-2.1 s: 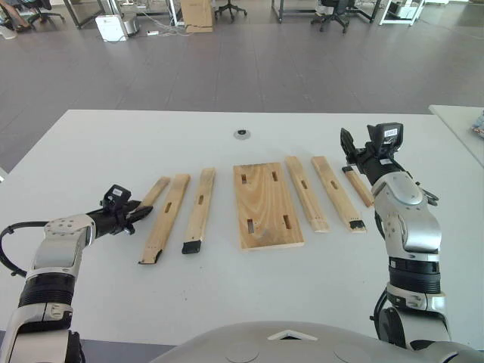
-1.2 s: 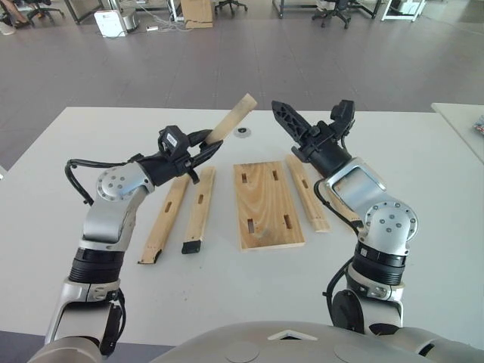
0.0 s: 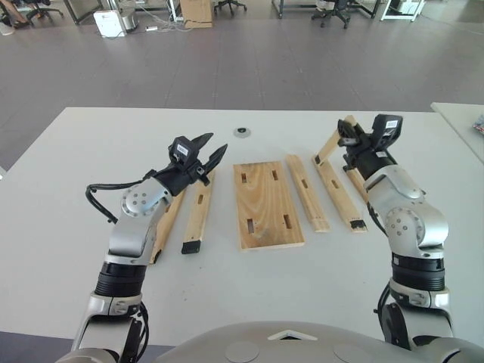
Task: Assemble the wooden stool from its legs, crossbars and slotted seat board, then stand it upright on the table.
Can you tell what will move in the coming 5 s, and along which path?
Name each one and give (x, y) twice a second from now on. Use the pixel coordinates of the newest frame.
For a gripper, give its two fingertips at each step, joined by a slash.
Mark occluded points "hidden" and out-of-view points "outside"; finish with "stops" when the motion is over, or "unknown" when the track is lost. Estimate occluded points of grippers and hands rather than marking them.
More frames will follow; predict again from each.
short wooden crossbar: (335, 140) (328, 152) (320, 164) (315, 174) (316, 172) (322, 173) (327, 174) (329, 150) (326, 112) (322, 84) (313, 96)
plain slotted wooden leg: (307, 193) (306, 195) (306, 197) (306, 199) (308, 197) (313, 196) (318, 195) (306, 176) (281, 144) (260, 123) (255, 137)
left gripper: (213, 133)/(228, 144) (211, 134)/(225, 145) (208, 135)/(223, 145) (205, 135)/(221, 145) (204, 135)/(219, 144) (203, 136)/(219, 145) (202, 138)/(218, 147) (203, 124)/(215, 128) (214, 105)/(219, 98) (225, 88)/(226, 77) (233, 84)/(235, 82)
right gripper: (339, 120)/(355, 123) (329, 135)/(344, 137) (318, 149)/(333, 151) (310, 161)/(325, 163) (312, 162)/(325, 163) (309, 183)/(328, 183) (306, 205)/(331, 203) (303, 193)/(321, 188) (290, 174)/(307, 162) (279, 162)/(294, 144) (278, 175)/(290, 155)

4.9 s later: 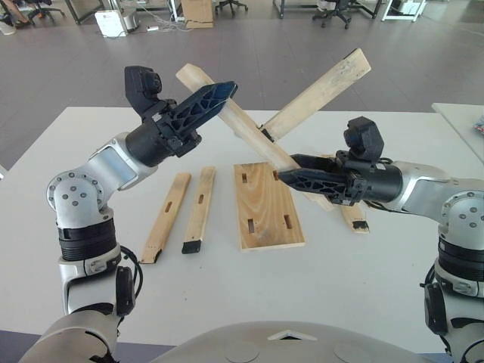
short wooden crossbar: (315, 96) (306, 96) (252, 141) (257, 185) (263, 190) (271, 195) (276, 203) (263, 203) (256, 199) stops
plain slotted wooden leg: (256, 138) (253, 137) (206, 156) (214, 192) (219, 194) (227, 196) (234, 199) (221, 197) (213, 191) stops
black-tipped slotted wooden leg: (200, 210) (200, 210) (200, 210) (200, 210) (200, 210) (200, 210) (200, 210) (200, 209) (201, 206) (197, 205) (194, 200)
slotted wooden seat board: (267, 206) (267, 206) (267, 206) (267, 206) (267, 206) (267, 206) (266, 206) (258, 205) (253, 203) stops
left gripper: (234, 85)/(236, 83) (229, 80)/(231, 79) (200, 115)/(206, 128) (215, 158)/(221, 177) (223, 163)/(228, 182) (234, 168)/(238, 189) (249, 178)/(253, 202) (228, 194)/(238, 220) (183, 207)/(204, 233) (174, 212)/(208, 229) (174, 207)/(197, 216)
right gripper: (278, 175)/(291, 156) (278, 172)/(287, 154) (302, 212)/(314, 203) (293, 225)/(305, 214) (291, 226)/(303, 215) (288, 227)/(300, 217) (283, 230)/(296, 219) (277, 234)/(289, 221) stops

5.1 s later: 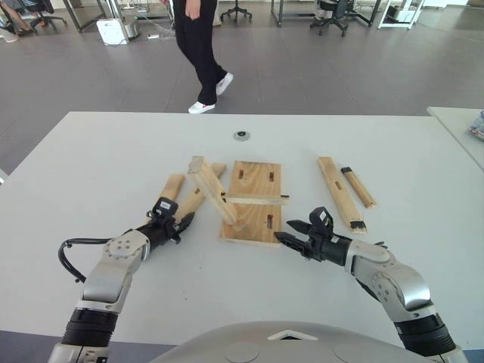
black-tipped slotted wooden leg: (193, 199) (215, 80) (256, 19) (292, 37) (322, 76) (325, 177) (322, 190) (312, 190) (307, 192) stops
black-tipped slotted wooden leg: (157, 217) (147, 213) stops
left gripper: (174, 206)/(194, 213) (195, 92)/(216, 99) (219, 29)/(237, 40) (231, 42)/(242, 55) (226, 65)/(233, 78) (167, 116)/(180, 121) (170, 123)/(183, 127) (173, 124)/(186, 128) (173, 121)/(186, 126) (168, 117)/(182, 121) (167, 116)/(181, 119)
right gripper: (274, 233)/(286, 222) (328, 121)/(339, 117) (367, 35)/(379, 35) (373, 16)/(387, 16) (367, 32)/(380, 29) (323, 164)/(328, 147) (322, 181)/(324, 162) (314, 181)/(317, 162) (308, 186)/(311, 167) stops

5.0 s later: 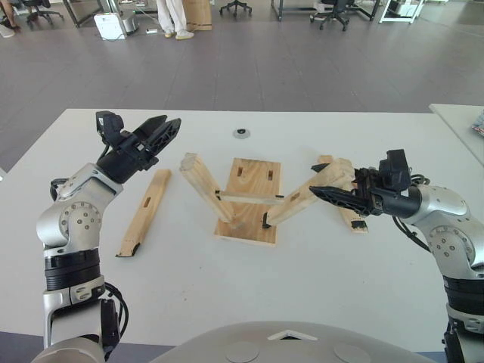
short wooden crossbar: (250, 198) (249, 199) (248, 199) (249, 197) (257, 187) (270, 176) (278, 172) (278, 172) (278, 172) (278, 172) (264, 179)
plain slotted wooden leg: (206, 188) (206, 192) (205, 197) (207, 199) (218, 194) (241, 187) (256, 183) (256, 182) (256, 182) (256, 182) (237, 188)
black-tipped slotted wooden leg: (309, 193) (303, 193) (297, 194) (292, 191) (295, 174) (300, 157) (303, 149) (302, 148) (302, 146) (302, 145) (295, 156)
slotted wooden seat board: (250, 202) (248, 202) (245, 203) (243, 202) (244, 197) (247, 191) (250, 188) (250, 186) (250, 185) (250, 185) (243, 190)
left gripper: (167, 116)/(181, 119) (182, 118)/(196, 120) (196, 119)/(212, 120) (209, 121)/(225, 121) (212, 122)/(228, 121) (214, 122)/(231, 121) (217, 121)/(234, 121) (220, 120)/(236, 120) (221, 119)/(238, 119) (177, 130)/(201, 129) (132, 148)/(162, 143)
right gripper: (309, 188)/(311, 168) (301, 191)/(302, 170) (293, 194)/(293, 172) (287, 194)/(288, 172) (287, 184)/(299, 160) (314, 125)/(345, 99) (304, 123)/(330, 93) (277, 138)/(297, 107) (286, 100)/(320, 68) (307, 96)/(340, 72) (326, 120)/(358, 105)

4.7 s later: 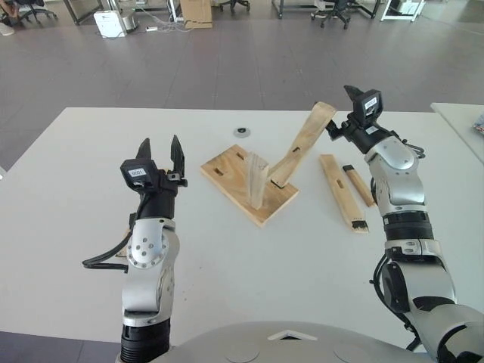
short wooden crossbar: (278, 172) (256, 184) (237, 190) (247, 187) (280, 175) (295, 168) (306, 186) (329, 192) (346, 191) (346, 194) (342, 194)
plain slotted wooden leg: (256, 182) (223, 191) (198, 194) (217, 203) (270, 206) (297, 189) (318, 208) (357, 213) (384, 210) (383, 214) (379, 212)
black-tipped slotted wooden leg: (302, 145) (290, 164) (275, 175) (275, 162) (292, 139) (299, 140) (304, 154) (316, 158) (327, 158) (328, 161) (324, 161)
slotted wooden seat board: (250, 185) (239, 193) (226, 199) (229, 194) (250, 187) (252, 198) (261, 218) (282, 233) (296, 237) stops
left gripper: (147, 138)/(175, 135) (121, 154)/(152, 149) (114, 154)/(149, 150) (163, 144)/(197, 149) (201, 108)/(229, 123) (182, 78)/(204, 96) (200, 158)/(210, 178) (219, 214)/(220, 236) (225, 219)/(226, 242) (225, 201)/(226, 222) (226, 172)/(228, 191)
right gripper: (316, 104)/(345, 85) (332, 130)/(367, 119) (320, 150)/(355, 137) (295, 134)/(330, 111) (318, 108)/(357, 90) (327, 141)/(360, 128) (301, 183)/(326, 168) (299, 200)/(316, 179) (334, 194)/(335, 167) (353, 222)/(345, 191) (345, 262)/(344, 229)

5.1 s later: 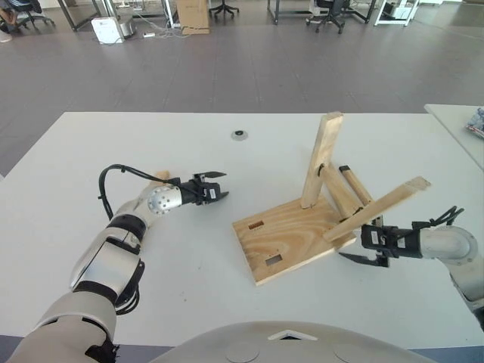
short wooden crossbar: (340, 193) (282, 145) (261, 143) stops
plain slotted wooden leg: (377, 209) (252, 134) (231, 136) stops
black-tipped slotted wooden leg: (321, 160) (315, 143) (293, 138) stops
slotted wooden seat board: (292, 237) (266, 208) (257, 206) stops
short black-tipped wooden crossbar: (360, 186) (360, 186) (360, 186) (360, 186) (360, 186) (354, 187) (322, 32) (268, 53) (253, 49) (174, 36) (136, 153)
left gripper: (227, 174)/(229, 193) (224, 206)/(230, 225) (224, 193)/(233, 213) (204, 183)/(216, 200) (194, 177)/(208, 192) (201, 185)/(216, 197) (233, 38)/(252, 34) (264, 16)/(283, 12) (236, 11)/(250, 9) (138, 0)/(153, 0) (124, 132)/(133, 134)
right gripper: (338, 253)/(340, 221) (299, 199)/(311, 175) (293, 204)/(309, 184) (328, 195)/(348, 184) (355, 191)/(371, 188) (351, 194)/(364, 191) (318, 61)/(341, 45) (272, 83)/(290, 65) (271, 88)/(291, 69) (266, 126)/(288, 102) (277, 165)/(297, 147)

